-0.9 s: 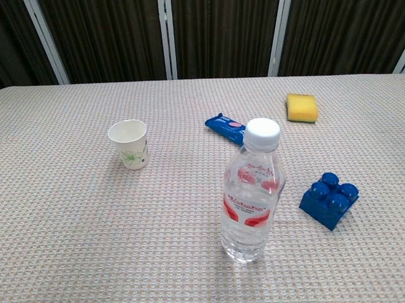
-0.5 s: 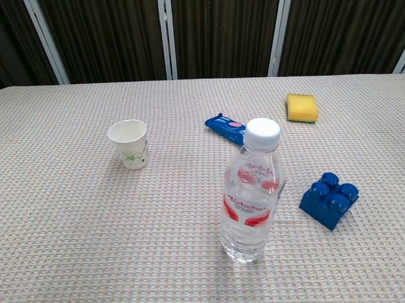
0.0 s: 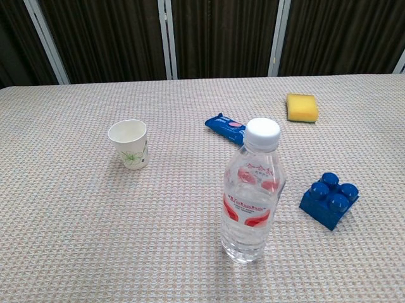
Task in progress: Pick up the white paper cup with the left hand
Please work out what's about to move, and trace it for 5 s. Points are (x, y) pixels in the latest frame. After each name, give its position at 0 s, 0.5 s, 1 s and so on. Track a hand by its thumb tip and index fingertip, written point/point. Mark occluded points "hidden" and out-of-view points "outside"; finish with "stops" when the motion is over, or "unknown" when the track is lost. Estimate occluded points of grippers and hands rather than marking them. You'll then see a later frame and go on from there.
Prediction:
white paper cup: (130, 145) (130, 145) (130, 145) (130, 145) (125, 146) (138, 142) (113, 158) (109, 161) (109, 161) stops
five-fingered robot hand: outside (34, 131)/(66, 74) (88, 138)/(118, 89) (114, 154)/(139, 112) (116, 157)/(129, 123) (131, 154)/(129, 117) (104, 173)/(112, 143) (94, 168)/(107, 126) (109, 173)/(123, 141) (111, 180)/(124, 151) (119, 179)/(126, 151)

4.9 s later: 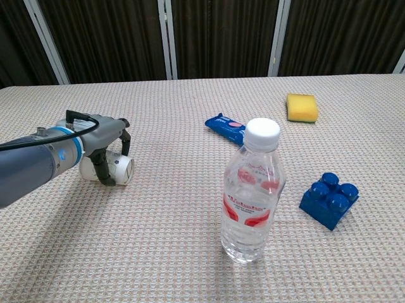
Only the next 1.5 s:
white paper cup: (106, 167) (122, 152) (129, 147) (135, 165)
five-fingered robot hand: (115, 184)/(124, 156) (136, 162)/(136, 133) (145, 151)/(136, 122) (149, 168)/(140, 138)

